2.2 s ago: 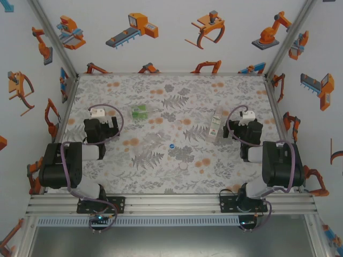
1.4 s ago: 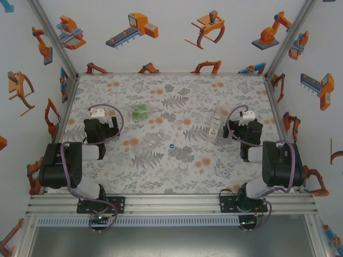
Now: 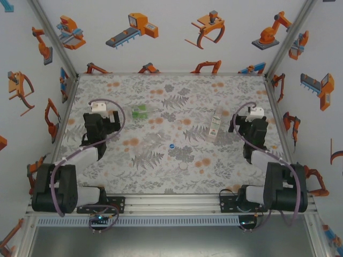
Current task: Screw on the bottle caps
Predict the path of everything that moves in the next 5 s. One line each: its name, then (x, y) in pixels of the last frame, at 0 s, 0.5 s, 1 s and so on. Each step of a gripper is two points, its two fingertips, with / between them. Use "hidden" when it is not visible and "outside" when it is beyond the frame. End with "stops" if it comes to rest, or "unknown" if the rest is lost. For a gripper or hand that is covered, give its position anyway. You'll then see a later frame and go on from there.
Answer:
clear bottle with green-banded label: (215, 125) (215, 125) (215, 125) (215, 125) (217, 126) (215, 125) (215, 125) (215, 125) (215, 120) (215, 115) (209, 109)
robot's left gripper: (97, 114)/(116, 113) (100, 109)/(119, 106) (100, 115)/(119, 113) (99, 115)/(118, 112) (102, 115)/(120, 113) (105, 117)/(122, 115) (106, 119)/(123, 116) (105, 119)/(123, 116) (105, 119)/(123, 116) (113, 114)/(129, 112) (139, 105)/(154, 109)
robot's right gripper: (234, 115)/(252, 116) (230, 115)/(244, 121) (217, 114)/(231, 120) (216, 115)/(230, 120) (214, 112)/(228, 118) (213, 113)/(228, 118) (211, 117)/(224, 121) (211, 116)/(223, 120) (212, 114)/(223, 117) (213, 111)/(222, 114) (202, 92)/(211, 92)

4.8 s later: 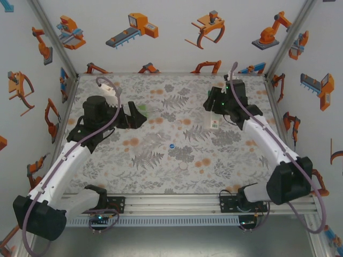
clear bottle with green-banded label: (214, 111) (197, 104) (192, 105) (188, 107) (183, 109) (181, 111) (174, 106) (153, 93) (147, 97) (143, 100) (143, 101)
robot's left gripper: (128, 108)/(143, 109) (165, 105)/(175, 118) (176, 108)/(181, 131) (182, 105)/(185, 130) (186, 107)/(188, 127) (188, 110)/(189, 124) (187, 110)/(189, 124) (158, 92)/(164, 105) (147, 95)/(153, 106) (144, 100)/(151, 111) (144, 100)/(151, 111)
robot's right gripper: (208, 96)/(217, 98) (194, 90)/(202, 87) (194, 97)/(197, 85) (189, 103)/(188, 89) (186, 105)/(184, 91) (184, 108)/(182, 94) (185, 110)/(184, 93) (189, 103)/(196, 91) (177, 119)/(187, 117) (181, 136)/(191, 135) (181, 146)/(190, 146)

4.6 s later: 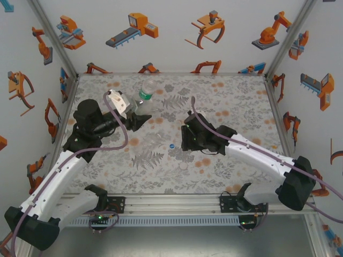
robot's right gripper: (182, 137)/(192, 137) (181, 147)/(191, 147) (180, 154)/(191, 153) (179, 154)/(190, 155) (180, 158)/(190, 158) (178, 157)/(187, 157) stops

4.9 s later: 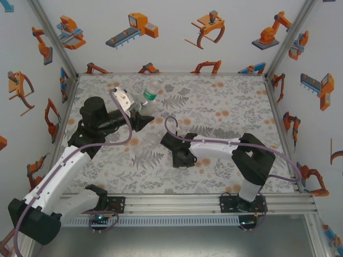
clear bottle with green-banded label: (146, 101) (150, 105) (155, 110) (159, 117) (162, 128) (164, 135) (166, 139) (166, 141) (166, 141) (163, 137) (163, 132)
white bottle cap: (183, 167) hidden hidden hidden (192, 134) (191, 135) (188, 138) (187, 140) (186, 139) (183, 134) (182, 129)
robot's left gripper: (148, 102)/(154, 112) (149, 103)/(155, 113) (153, 106)/(158, 117) (159, 117)/(162, 128) (162, 126)/(162, 139) (164, 133)/(163, 146) (165, 137)/(164, 149) (166, 138)/(164, 151) (166, 138)/(164, 151) (163, 134)/(163, 146) (159, 128)/(161, 140)
robot's right gripper: (178, 158)/(186, 158) (178, 158)/(186, 157) (180, 152)/(188, 152) (189, 129)/(196, 126) (187, 133)/(191, 124) (185, 138)/(187, 127) (182, 141)/(183, 130) (181, 144)/(181, 133) (181, 144)/(181, 132) (178, 133)/(181, 123) (182, 116)/(186, 117)

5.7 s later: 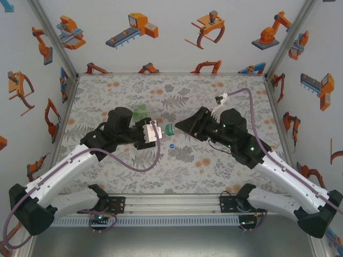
white bottle cap: (181, 127) (183, 129) (184, 132) (185, 134) (185, 135) (184, 135) (183, 132) (182, 129) (182, 129) (184, 134) (184, 136)
robot's left gripper: (159, 128)/(161, 140) (162, 128)/(163, 140) (164, 131)/(165, 144) (165, 133)/(165, 145) (165, 133)/(165, 146) (165, 134)/(165, 147) (164, 131)/(164, 144) (159, 127)/(161, 140) (163, 129)/(164, 141) (165, 132)/(165, 145) (166, 134)/(165, 146)
robot's right gripper: (183, 115)/(188, 120) (189, 115)/(198, 116) (189, 128)/(196, 117) (184, 143)/(186, 124) (180, 143)/(180, 128) (179, 141)/(180, 130) (179, 129)/(183, 121) (180, 116)/(185, 118) (184, 115)/(193, 115) (190, 120)/(200, 109) (182, 142)/(185, 124)

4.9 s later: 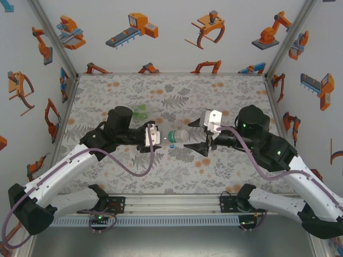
white bottle cap: (184, 135) (184, 136) (185, 137) (184, 137) (182, 132) (182, 129) (182, 127) hidden hidden hidden hidden
robot's left gripper: (166, 133)/(165, 146) (166, 134)/(165, 147) (166, 135)/(166, 148) (166, 135)/(165, 148) (163, 132)/(164, 145) (161, 128)/(163, 141) (162, 128)/(163, 141) (162, 128)/(163, 141) (162, 127)/(163, 140) (162, 127)/(163, 140) (162, 124)/(164, 142)
robot's right gripper: (182, 141)/(186, 123) (179, 141)/(181, 126) (179, 141)/(181, 128) (179, 140)/(181, 129) (179, 127)/(184, 121) (183, 114)/(188, 115) (183, 113)/(189, 116) (174, 117)/(182, 120) (172, 118)/(179, 121) stops

